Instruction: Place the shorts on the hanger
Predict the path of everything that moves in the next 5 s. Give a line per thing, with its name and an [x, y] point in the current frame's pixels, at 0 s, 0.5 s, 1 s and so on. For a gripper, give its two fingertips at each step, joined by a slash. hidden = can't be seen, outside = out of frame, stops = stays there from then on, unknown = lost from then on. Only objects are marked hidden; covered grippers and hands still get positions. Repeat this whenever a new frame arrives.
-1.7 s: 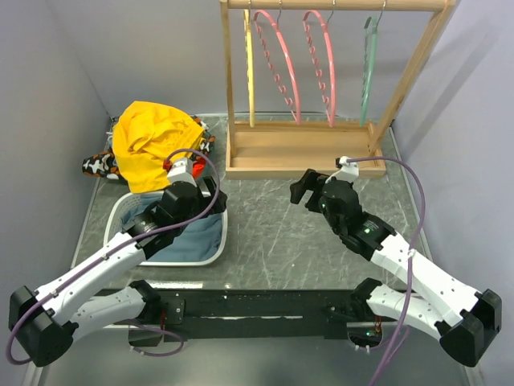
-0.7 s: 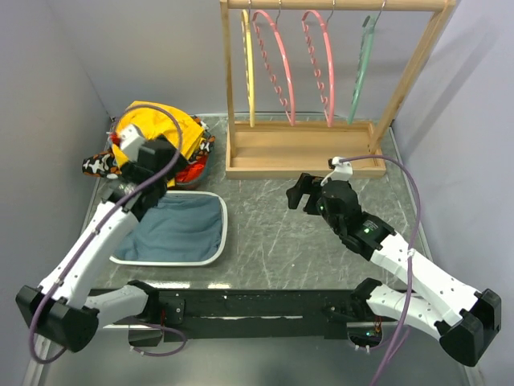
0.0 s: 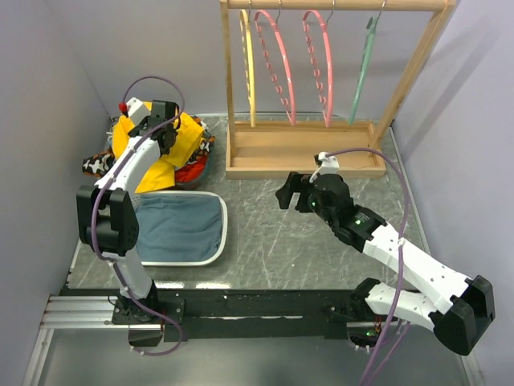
yellow shorts: [157, 145] [158, 142] [159, 145] [160, 151] [162, 156] [201, 163] [259, 178] [276, 205] [270, 216] stops
robot's left gripper: [152, 148]/[163, 136] [151, 122]/[151, 122] [132, 89]/[132, 89] [141, 87]/[141, 87] [145, 92]/[145, 92] [161, 113]/[161, 113] [246, 151]/[246, 151] [265, 182]/[266, 182] [246, 199]/[262, 199] [238, 234]/[254, 236] [240, 246]/[257, 250]
robot's right gripper: [278, 192]/[303, 193] [271, 189]/[295, 188] [244, 195]/[266, 186] [206, 190]/[230, 184] [205, 184]/[212, 183] [266, 159]/[266, 159] [326, 133]/[326, 133] [327, 162]/[327, 162] [319, 204]/[319, 204] [327, 205]/[328, 205] [330, 202]/[331, 203]

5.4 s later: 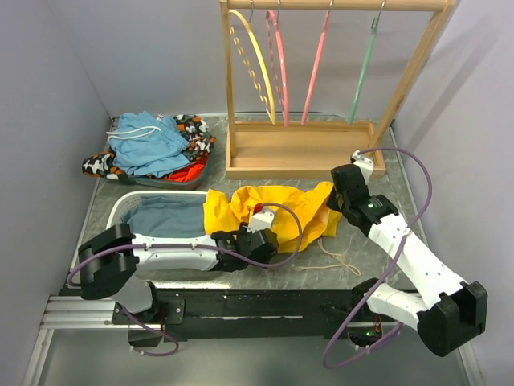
yellow shorts: [271, 216] [274, 211] [284, 201] [304, 192] [325, 179] [302, 211] [308, 213] [318, 211] [316, 211] [313, 211] [311, 211]
robot's left gripper: [249, 247]/[266, 254] [247, 234]/[259, 239] [259, 200]/[259, 200] [296, 151]/[296, 151] [306, 133]/[306, 133] [246, 195]/[246, 195] [251, 205]/[251, 205] [256, 198]/[256, 198] [250, 200]/[250, 200] [246, 202]/[246, 202] [242, 199]/[242, 199]
robot's right gripper: [334, 198]/[335, 199] [337, 195]/[339, 196] [348, 185]/[348, 185] [388, 144]/[388, 144] [418, 138]/[418, 138] [348, 193]/[348, 193] [328, 189]/[343, 197] [365, 120]/[382, 132] [360, 67]/[380, 78] [362, 89]/[370, 91] [368, 82]/[370, 83]

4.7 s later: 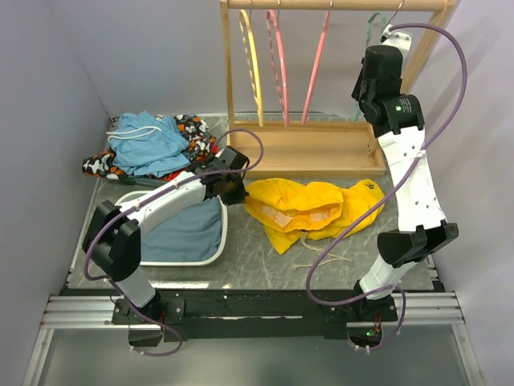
yellow shorts: [312, 211] [311, 211] [310, 211] [308, 210] [303, 207] [299, 207] [296, 207] [293, 207] [289, 204] [284, 202] [277, 202]
green hanger: [372, 63] [376, 63] [367, 91] [338, 171] [312, 206] [305, 208] [298, 209] [291, 211] [282, 209] [271, 210] [263, 212]
robot's left gripper: [243, 201]/[243, 201] [241, 200]/[241, 200] [240, 201]/[240, 201] [239, 202]/[239, 202] [238, 196]/[238, 196] [239, 195]/[239, 195] [230, 196]/[230, 196] [229, 199]/[229, 198] [231, 192]/[231, 192] [227, 189]/[227, 189] [220, 183]/[220, 183]
robot's right gripper: [368, 86]/[368, 86] [379, 77]/[382, 78] [374, 109]/[377, 110] [349, 195]/[352, 195] [339, 218]/[342, 218] [322, 225]/[324, 224] [318, 216]/[321, 215] [319, 214]/[321, 213] [310, 218]/[313, 216] [302, 228]/[305, 227] [298, 233]/[301, 232]

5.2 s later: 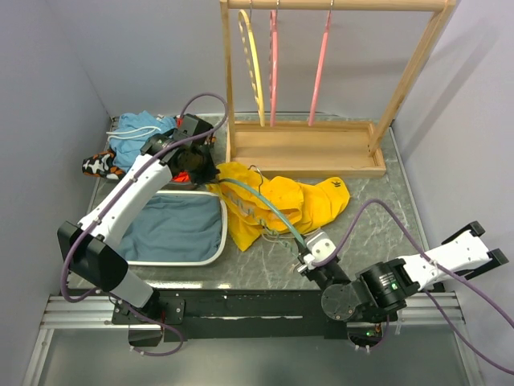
yellow shorts: [274, 203] [271, 203] [269, 199] [262, 195] [259, 196] [258, 198] [259, 198] stops
green hanger: [260, 212] [262, 215] [258, 204] [248, 198] [240, 199] [236, 206] [237, 205] [237, 205] [237, 205] [240, 205] [245, 207]
robot's left gripper: [217, 181]/[217, 181] [214, 177]/[214, 177] [219, 176]/[219, 176] [201, 180]/[201, 180] [200, 183]/[200, 183] [192, 186]/[209, 183] [207, 179]/[222, 182] [218, 172]/[233, 175] [224, 176]/[234, 178] [222, 173]/[223, 173] [220, 172]/[221, 172]
robot's right gripper: [296, 237]/[299, 235] [298, 239]/[300, 237] [291, 223]/[293, 222] [281, 218]/[284, 216] [268, 213]/[271, 211] [260, 220]/[262, 218] [257, 221]/[259, 219] [256, 221]/[258, 220] [256, 222]/[258, 220] [249, 223]/[264, 213] [275, 200]/[295, 196]

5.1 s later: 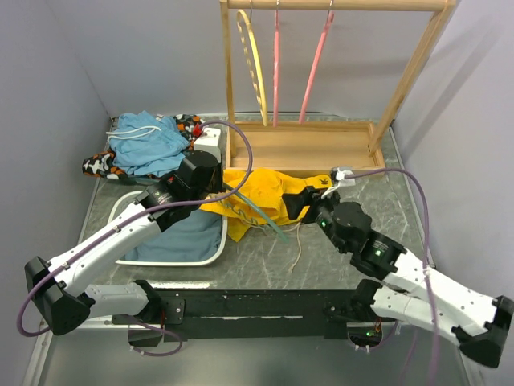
yellow shorts: [263, 198] [264, 198] [263, 197] [262, 197] [262, 202] [262, 204] [262, 205] [264, 207] [272, 210] [272, 207] [266, 194]
green hanger: [246, 207] [248, 205] [244, 200] [233, 195] [237, 195] [248, 193] [254, 188] [256, 185] [255, 183] [251, 179] [244, 168]
robot's left gripper: [220, 172]/[221, 172] [219, 170]/[220, 170] [216, 160]/[217, 160] [209, 146]/[210, 145] [209, 145]/[209, 145] [209, 153]/[209, 152] [215, 146]/[215, 146] [218, 146]/[219, 146] [219, 145]/[219, 144] [221, 151]/[222, 150] [213, 140]/[214, 140]
robot's right gripper: [281, 196]/[300, 194] [269, 218]/[285, 217] [278, 207]/[278, 207] [288, 196]/[288, 196] [287, 208]/[287, 208] [292, 212]/[292, 212] [295, 219]/[295, 219] [294, 216]/[294, 216] [279, 212]/[279, 212] [275, 200]/[275, 200] [272, 174]/[272, 174]

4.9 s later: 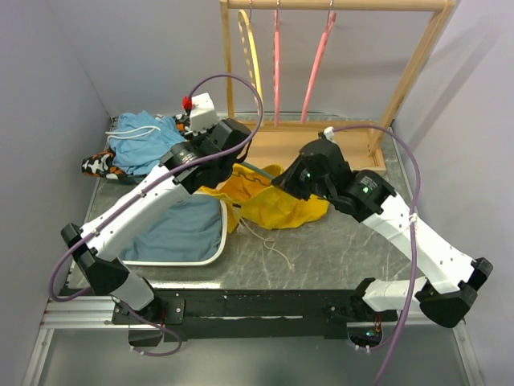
yellow shorts: [267, 198] [263, 185] [275, 210] [272, 249] [273, 252] [275, 250] [276, 242] [284, 229] [320, 205] [358, 179] [365, 143]
green hanger: [244, 174] [245, 155] [243, 173] [243, 182] [245, 181] [253, 183] [270, 188] [303, 184] [360, 150] [390, 106] [395, 70]
robot's left gripper: [212, 144]/[212, 144] [218, 129]/[219, 129] [240, 149]/[241, 150] [243, 153]/[244, 153] [243, 151]/[243, 151] [245, 152]/[250, 152] [230, 147]/[264, 148] [220, 145]/[255, 146] [213, 148]/[248, 149] [212, 179]/[243, 184] [217, 195]/[247, 202]
robot's right gripper: [274, 181]/[274, 181] [269, 151]/[269, 151] [269, 161]/[282, 162] [255, 207]/[273, 192] [238, 226]/[264, 213] [261, 213]/[265, 212] [275, 219]/[279, 218] [308, 218]/[312, 218] [349, 178]/[354, 180] [378, 129]/[383, 131] [393, 88]/[398, 89]

